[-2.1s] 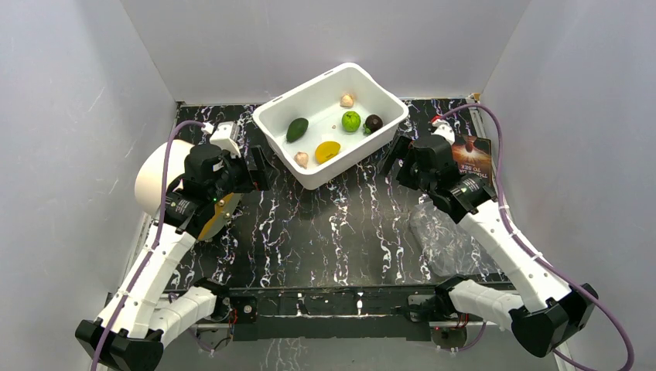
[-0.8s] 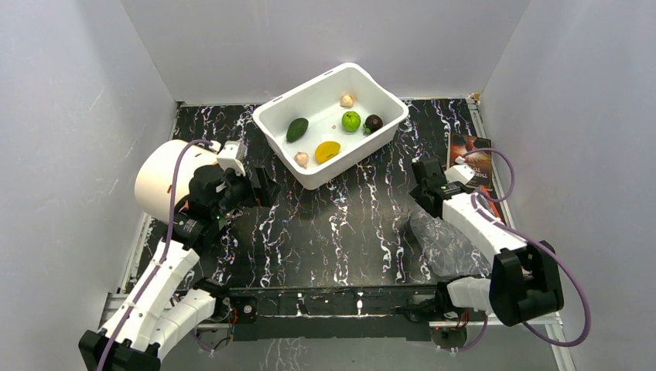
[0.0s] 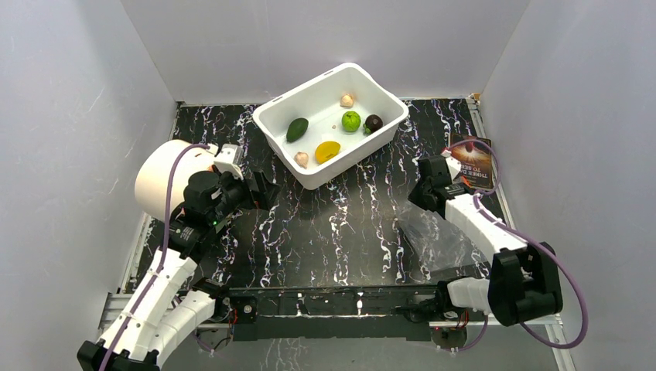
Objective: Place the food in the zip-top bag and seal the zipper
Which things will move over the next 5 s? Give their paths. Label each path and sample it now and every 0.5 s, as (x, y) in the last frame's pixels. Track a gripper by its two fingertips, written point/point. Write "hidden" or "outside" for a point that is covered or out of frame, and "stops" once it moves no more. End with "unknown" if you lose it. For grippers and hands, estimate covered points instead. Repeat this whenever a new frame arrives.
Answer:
clear zip-top bag with orange zipper: (443, 233) (407, 223) (371, 213) (354, 230) (345, 229) (335, 228) (327, 239) (325, 239) (319, 238) stops
robot's left gripper: (254, 181)/(281, 187) (271, 182)/(291, 190) (279, 168)/(296, 191) (290, 171)/(301, 200) (300, 172)/(309, 199) (268, 164)/(290, 181) (254, 168)/(278, 177) (271, 182)/(289, 188) (290, 198)/(303, 202) (310, 209)/(322, 213) (312, 210)/(324, 215)
robot's right gripper: (413, 198)/(413, 198) (380, 197)/(380, 197) (361, 201)/(361, 201) (360, 215)/(360, 215) (353, 191)/(353, 191) (345, 177)/(353, 183) (359, 202)/(370, 207) (366, 225)/(376, 231) (360, 219)/(360, 219) (361, 213)/(365, 217) (355, 227)/(362, 232)

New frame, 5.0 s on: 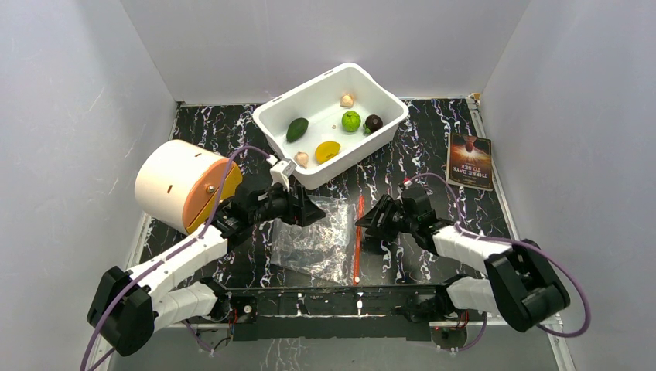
clear zip-top bag with orange zipper: (316, 239) (313, 238) (307, 234) (303, 224) (301, 222) (300, 220) (302, 218) (303, 215) (321, 206) (332, 199) (330, 199)
robot's left gripper: (312, 209)/(324, 214) (311, 213)/(324, 219) (311, 218)/(324, 224) (318, 208)/(332, 215) (320, 212)/(332, 218) (326, 215)/(326, 215) (327, 213)/(327, 213) (326, 210)/(326, 210) (315, 190)/(316, 190) (323, 185)/(340, 193) (316, 180)/(316, 180)
robot's right gripper: (357, 224)/(364, 230) (352, 229)/(355, 231) (342, 216)/(342, 216) (332, 206)/(332, 206) (329, 208)/(329, 208) (333, 202)/(335, 204) (334, 203)/(339, 208) (334, 208)/(334, 208) (348, 187)/(348, 187) (342, 174)/(342, 174) (344, 179)/(344, 179)

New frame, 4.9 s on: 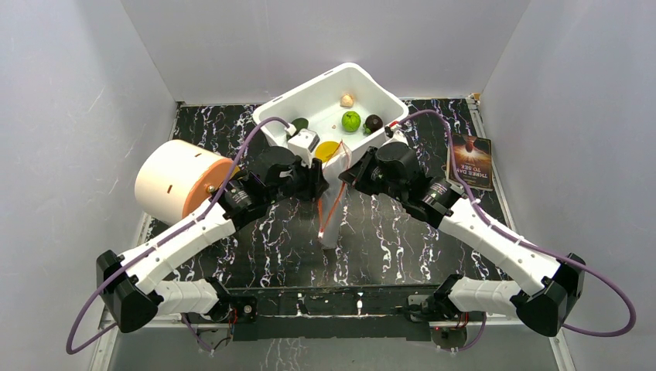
clear zip-top bag with orange zipper: (332, 199) (318, 203) (307, 206) (308, 208) (305, 208) (292, 214) (289, 216) (286, 217) stops
white plastic bin: (330, 124) (330, 124) (330, 124) (330, 124) (330, 124) (330, 124) (330, 124) (323, 127) (334, 139) (353, 147) (355, 148)
dark green avocado: (297, 129) (297, 129) (297, 129) (297, 129) (297, 129) (297, 129) (297, 129) (292, 135) (300, 158) (318, 168) (318, 167)
dark purple mangosteen with green cap: (373, 124) (373, 124) (373, 124) (373, 124) (373, 124) (373, 124) hidden hidden (346, 118) (364, 123) (376, 131)
bright green round fruit: (351, 121) (351, 121) (351, 121) (351, 121) (351, 121) (351, 121) (351, 121) (344, 118) (333, 131) (345, 129) (350, 128)
yellow starfruit: (327, 152) (327, 152) (327, 152) (327, 152) (327, 152) (327, 152) (327, 152) (327, 154) (344, 165) (363, 173) (365, 174)
garlic bulb: (347, 99) (347, 99) (347, 99) (347, 99) (347, 99) (347, 99) (347, 99) (334, 99) (325, 112) (339, 118) (341, 119)
garlic bulb: hidden (301, 159) (301, 159) (301, 159) (301, 159) (301, 159) (301, 159) (303, 164) (325, 181) (346, 189) (348, 190)
dark red fruit: hidden hidden hidden hidden hidden hidden hidden hidden (376, 137) (392, 142) (394, 142)
robot's left gripper: (319, 181)/(327, 184) (299, 167)/(299, 167) (309, 183)/(309, 183) (309, 185)/(309, 185) (293, 179)/(293, 179) (290, 194)/(290, 194) (290, 202)/(290, 202) (286, 201)/(286, 201) (286, 201)/(286, 201) (287, 195)/(287, 195) (285, 193)/(285, 193)
robot's right gripper: (340, 177)/(340, 177) (357, 190)/(357, 190) (333, 191)/(349, 199) (327, 192)/(342, 200) (345, 200)/(357, 205) (329, 154)/(347, 168) (335, 134)/(351, 149) (338, 153)/(347, 160) (359, 156)/(364, 158) (388, 164)/(393, 166) (394, 155)/(415, 164)

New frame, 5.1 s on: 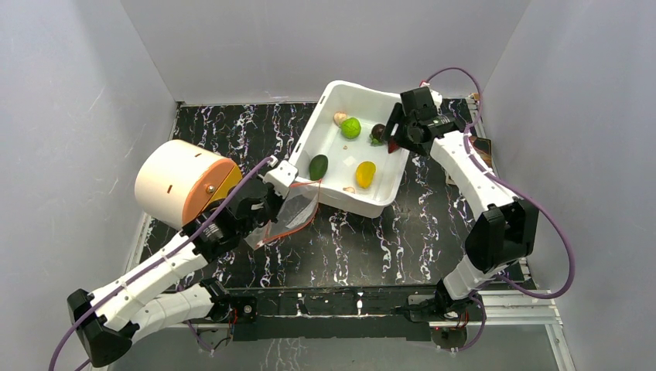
dark green avocado: (318, 167) (319, 167) (319, 168) (326, 167) (340, 168) (346, 173) (346, 174) (346, 174) (347, 168) (349, 155) (347, 138)
garlic bulb: (348, 190) (348, 190) (348, 190) (348, 190) (348, 190) (348, 190) (348, 190) (348, 190) (345, 187) (338, 182) (334, 185)
robot's left gripper: (282, 193)/(282, 193) (279, 194)/(279, 194) (275, 192)/(275, 192) (276, 191)/(276, 191) (278, 190)/(278, 190) (278, 190)/(278, 190) (279, 190)/(279, 190) (282, 188)/(282, 188) (284, 188)/(284, 188) (290, 186)/(290, 186) (302, 181)/(302, 181)
robot's right gripper: (387, 139)/(407, 147) (335, 131)/(360, 137) (313, 162)/(339, 164) (322, 158)/(338, 157) (334, 152)/(346, 153) (332, 159)/(356, 157) (335, 164)/(355, 161) (338, 165)/(350, 164) (341, 152)/(354, 151) (343, 137)/(356, 136) (339, 124)/(351, 125)

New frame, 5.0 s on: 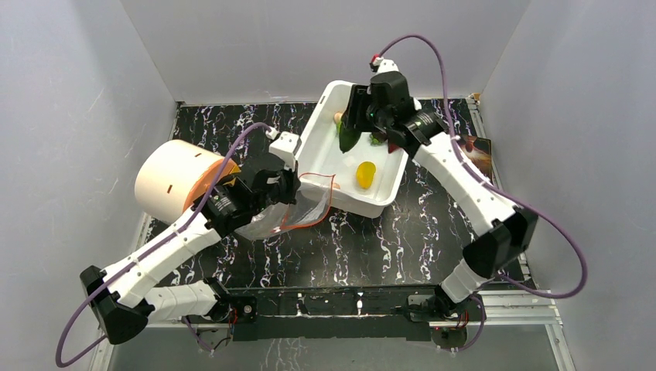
clear zip-top bag with orange zipper: (285, 208) (288, 211) (291, 214) (296, 217) (292, 220) (291, 225) stops
dark green avocado: (348, 136) (327, 169) (314, 188) hidden hidden hidden hidden hidden hidden hidden hidden
robot's left gripper: (299, 182)/(299, 182) (303, 181)/(303, 181) (302, 181)/(302, 181) (303, 180)/(303, 180) (302, 191)/(302, 191) (298, 203)/(298, 203) (298, 210)/(298, 210) stops
robot's right gripper: (344, 118)/(357, 118) (330, 142)/(340, 145) (308, 164)/(318, 167) (309, 175)/(320, 177) (309, 173)/(328, 174) (325, 149)/(347, 149) (353, 135)/(375, 132) (366, 132)/(390, 126) (365, 130)/(389, 124) (371, 131)/(391, 126) (375, 132)/(390, 128)

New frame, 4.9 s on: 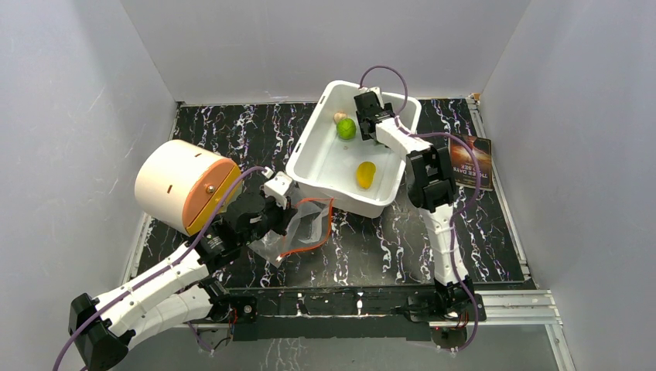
dark purple mangosteen with green cap: hidden (377, 132) (361, 149) (337, 178) (320, 205) (303, 222) (275, 237) stops
robot's right gripper: (374, 133)/(389, 129) (372, 129)/(389, 128) (351, 145)/(367, 145) (327, 180)/(341, 180) (311, 205)/(325, 205) (306, 207)/(328, 207) (307, 203)/(327, 203) (317, 184)/(333, 182) (356, 149)/(367, 149) (371, 144)/(384, 145) (378, 131)/(395, 136)

